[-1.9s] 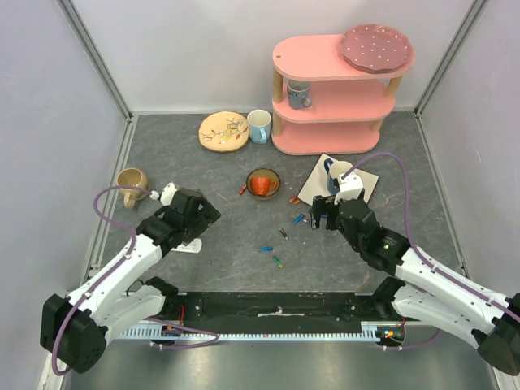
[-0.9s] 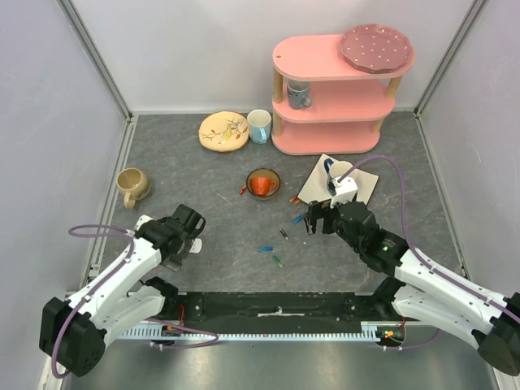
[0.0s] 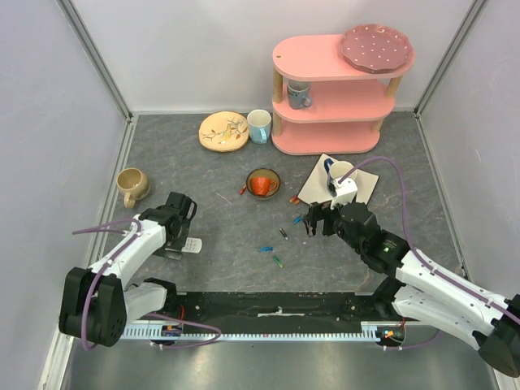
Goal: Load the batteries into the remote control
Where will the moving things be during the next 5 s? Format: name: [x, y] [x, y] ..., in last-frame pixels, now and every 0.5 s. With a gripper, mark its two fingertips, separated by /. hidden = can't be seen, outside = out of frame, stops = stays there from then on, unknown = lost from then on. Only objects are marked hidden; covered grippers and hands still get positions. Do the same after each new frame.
white remote control: [180, 244] [180, 244] [201, 233] [221, 221] [246, 212] [260, 210] [265, 210] [268, 212] [271, 214] [274, 215] [284, 212]
white battery cover: hidden hidden hidden hidden hidden hidden [270, 230] [271, 231] [274, 233] [279, 233] [288, 228]
robot's left gripper: [178, 253]/[183, 231] [179, 251]/[183, 239] [189, 240]/[196, 229] [217, 225]/[228, 221] [243, 216]/[253, 216] [262, 212]/[265, 213] [267, 210]/[267, 211] [271, 213]/[270, 214] [273, 213]/[273, 215] [271, 208]/[269, 214] [260, 193]/[274, 197]
robot's right gripper: [303, 216]/[327, 208] [302, 217]/[326, 209] [303, 216]/[327, 208] [303, 220]/[327, 212] [294, 230]/[315, 220] [280, 233]/[295, 225] [274, 230]/[280, 222] [268, 231]/[272, 225] [265, 231]/[266, 228] [269, 235]/[272, 228] [288, 234]/[298, 226]

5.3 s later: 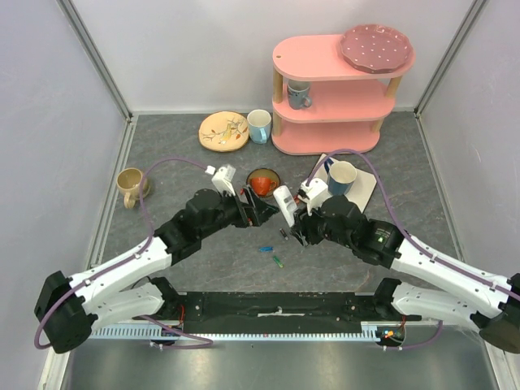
white remote control: [288, 210] [286, 207] [282, 211] [276, 216] [275, 216] [274, 216] [263, 218] [246, 221] [241, 219] [239, 215] [243, 220]
white battery cover: hidden hidden hidden [279, 230] [279, 231] [278, 230] [270, 230] [256, 232] [251, 229] [251, 223] [254, 230]
robot's left gripper: [259, 208]/[277, 208] [261, 213]/[281, 213] [262, 207]/[279, 208] [276, 206]/[290, 208] [280, 211]/[289, 212] [282, 213]/[286, 213] [262, 206]/[267, 206] [247, 212]/[251, 212] [241, 210]/[246, 211] [239, 206]/[243, 206] [243, 211]/[247, 211]
robot's right gripper: [290, 229]/[301, 221] [287, 227]/[298, 218] [284, 233]/[295, 223] [280, 239]/[291, 229] [280, 239]/[290, 229] [279, 239]/[290, 229] [277, 232]/[301, 217] [292, 231]/[307, 228] [274, 228]/[284, 226] [261, 227]/[266, 226] [260, 225]/[263, 225]

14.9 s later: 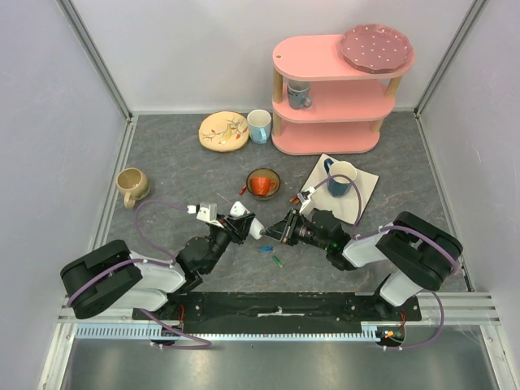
white remote control: [248, 220] [248, 220] [249, 220] [250, 221] [255, 226] [250, 224] [240, 222] [238, 237] [244, 252] stops
white battery cover: [258, 230] [258, 230] [258, 230] [262, 233] [281, 243] [292, 249] stops
robot's left gripper: [250, 212]/[254, 213] [250, 212]/[254, 213] [251, 211]/[255, 212] [252, 212]/[257, 213] [257, 218]/[262, 219] [251, 216]/[256, 217] [243, 202]/[248, 202] [238, 230]/[242, 230] [247, 243]/[251, 243] stops
robot's right gripper: [261, 232]/[262, 233] [261, 232]/[262, 233] [262, 232]/[262, 233] [263, 233]/[263, 233] [263, 228]/[263, 228] [266, 222]/[271, 223] [290, 219]/[301, 217] [295, 245]/[308, 237] [299, 239]/[313, 232] [291, 239]/[302, 232] [287, 246]/[294, 240]

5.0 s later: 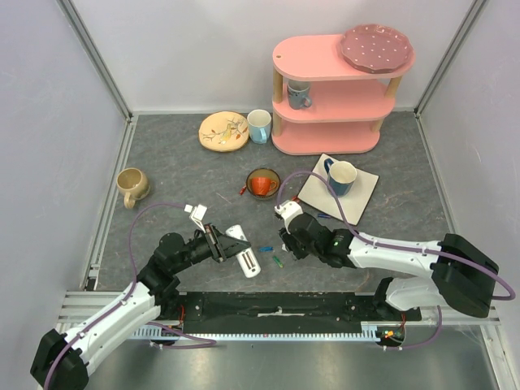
white battery cover: [292, 249] [292, 249] [290, 247] hidden hidden [305, 241] [305, 242] [305, 244] [305, 244] [305, 244] hidden
robot's left gripper: [248, 243]/[249, 243] [248, 243]/[249, 243] [247, 243]/[249, 243] [247, 244]/[249, 244] [246, 243]/[248, 243] [246, 243]/[248, 243] [247, 242]/[249, 242] [247, 242]/[249, 242] [246, 232]/[247, 232] [243, 238]/[245, 238] [243, 238]/[244, 239]
robot's right gripper: [287, 247]/[294, 241] [290, 252]/[297, 246] [287, 252]/[296, 245] [290, 247]/[294, 244] [293, 242]/[293, 242] [307, 242]/[307, 242] [304, 243]/[304, 243] [308, 243]/[317, 244] [299, 224]/[312, 220] [282, 246]/[293, 239] [274, 261]/[282, 254]

